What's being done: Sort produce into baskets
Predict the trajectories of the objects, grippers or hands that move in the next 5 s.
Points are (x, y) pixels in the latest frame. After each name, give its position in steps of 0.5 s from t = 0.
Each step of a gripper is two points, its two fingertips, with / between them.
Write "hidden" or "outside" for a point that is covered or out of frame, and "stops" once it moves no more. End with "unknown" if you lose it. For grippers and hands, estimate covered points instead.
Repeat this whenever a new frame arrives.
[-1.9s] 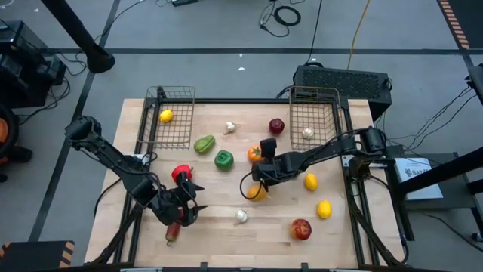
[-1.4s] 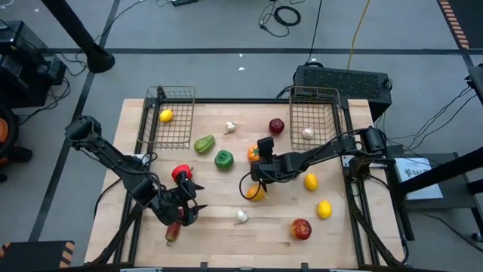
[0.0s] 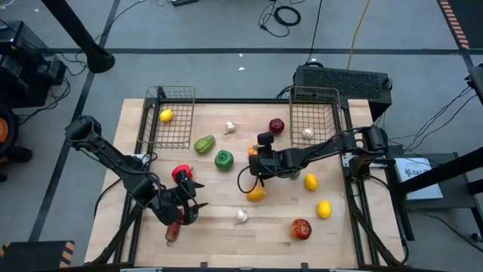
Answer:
orange tomato: (256, 153) (249, 151) (241, 148) (232, 144) (229, 154) (225, 150) (211, 136) (198, 115) (185, 114) (179, 115) (181, 115)
robot's left gripper: (205, 187)/(208, 204) (205, 180)/(210, 196) (205, 154)/(215, 170) (219, 147)/(226, 164) (221, 148)/(228, 165) (216, 149)/(222, 166) (194, 141)/(201, 159) (178, 138)/(185, 157) (176, 139)/(183, 158) stops
robot's right gripper: (257, 148)/(257, 148) (246, 144)/(246, 144) (236, 137)/(236, 137) (232, 145)/(232, 145) (230, 150)/(230, 150) (229, 150)/(229, 150) (212, 134)/(212, 134) (199, 109)/(199, 109) (183, 105)/(183, 105) stops

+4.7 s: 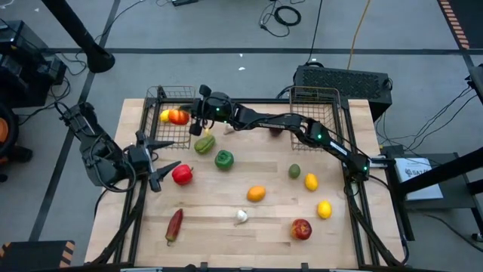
orange tomato: (179, 116) (182, 114) (174, 123) (162, 137) stops
robot's left gripper: (175, 142)/(181, 162) (174, 141)/(181, 160) (174, 141)/(181, 160) (175, 142)/(181, 161) (183, 153)/(188, 172) (187, 150)/(194, 167) (204, 157)/(210, 173) (217, 157)/(219, 174) (217, 158)/(219, 175) (217, 157)/(218, 175) (225, 164)/(224, 182)
robot's right gripper: (181, 107)/(181, 107) (181, 108)/(181, 108) (181, 109)/(183, 104) (204, 121)/(205, 112) (242, 165)/(241, 157) (246, 194)/(245, 187) (247, 197)/(247, 190) (262, 192)/(262, 185) (265, 188)/(264, 180) (255, 168)/(256, 161) (258, 176)/(258, 168)

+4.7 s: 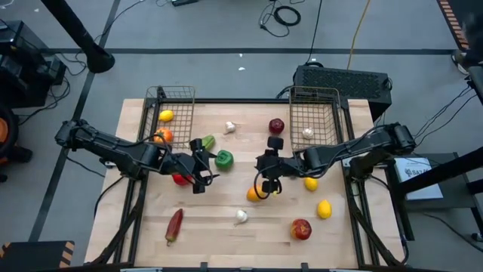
white garlic bulb: (241, 217) (241, 217) (241, 217) (241, 217) (241, 217) (241, 217) hidden hidden (308, 108) hidden (300, 119)
robot's left gripper: (218, 157)/(219, 175) (223, 170)/(223, 187) (220, 184)/(218, 201) (215, 185)/(213, 202) (214, 184)/(212, 201) (214, 184)/(212, 201) (214, 184)/(212, 201) (214, 184)/(212, 201) (219, 182)/(217, 199) (240, 191)/(238, 209) (247, 192)/(245, 210)
robot's right gripper: (255, 167)/(256, 160) (258, 188)/(258, 181) (246, 221)/(243, 204) (243, 227)/(237, 211) (243, 225)/(237, 209) (241, 221)/(237, 209) (241, 219)/(237, 208) (271, 154)/(273, 142) (307, 108)/(317, 102) (309, 114)/(321, 109) (295, 123)/(310, 113)

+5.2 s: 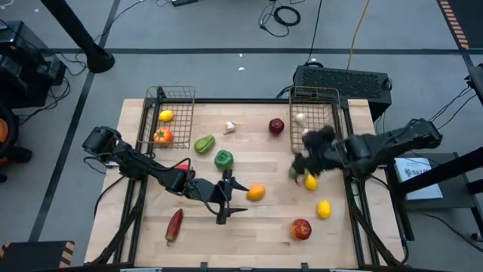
red pomegranate: (301, 229) (301, 229) (301, 229) (300, 228) (294, 225) (279, 218) (264, 214) (258, 213) stops
robot's left gripper: (249, 192)/(247, 211) (247, 201)/(244, 220) (247, 202)/(243, 221) (247, 201)/(244, 220) (251, 199)/(249, 217) (254, 198)/(252, 216) (258, 204)/(255, 222) (262, 210)/(258, 226) (261, 207)/(259, 217) (261, 211)/(259, 216) (260, 213)/(260, 214)
robot's right gripper: (291, 152)/(302, 139) (303, 217)/(306, 203) (318, 241)/(321, 233) (313, 237)/(313, 236) (304, 232)/(304, 232) (289, 221)/(289, 221) (274, 215)/(274, 215) (268, 214)/(268, 214) stops

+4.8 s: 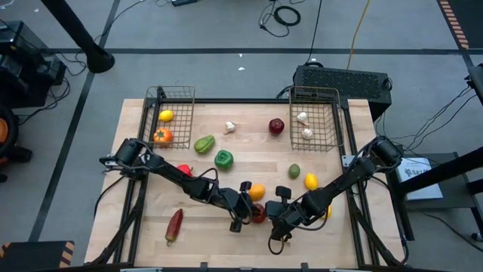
red pomegranate: (257, 213) (255, 214) (241, 196) (210, 152) (188, 121) (179, 107) (177, 100) (179, 103) stops
robot's left gripper: (261, 212)/(260, 214) (260, 213)/(259, 214) (245, 193)/(245, 194) (213, 144)/(214, 145) (175, 101)/(175, 102) (169, 93)/(170, 93) (177, 92)/(177, 92) (182, 96)/(183, 96) (183, 99)/(187, 100) (185, 97)/(191, 101) (195, 135)/(198, 140)
robot's right gripper: (267, 214)/(267, 214) (267, 215)/(267, 215) (265, 210)/(265, 210) (254, 191)/(254, 191) (255, 184)/(255, 184) (254, 168)/(254, 168) (254, 168)/(254, 168) (254, 169)/(254, 169) (254, 169)/(254, 169) (256, 168)/(256, 168) (273, 150)/(273, 150)

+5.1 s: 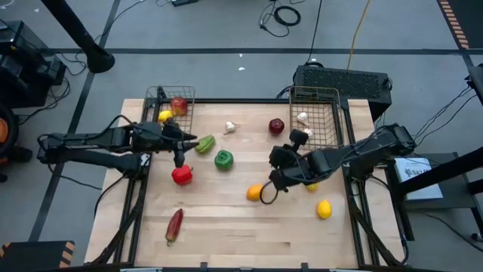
robot's left gripper: (197, 138)/(199, 144) (199, 140)/(201, 147) (203, 140)/(204, 147) (201, 134)/(203, 141) stops
robot's right gripper: (276, 146)/(276, 146) (270, 138)/(270, 138) (273, 121)/(273, 121) (273, 121)/(278, 117) (272, 127)/(278, 122) (274, 126)/(277, 124) (277, 126)/(277, 126) (274, 125)/(275, 124) (274, 126)/(276, 124) (274, 125)/(275, 124) (278, 129)/(281, 125)

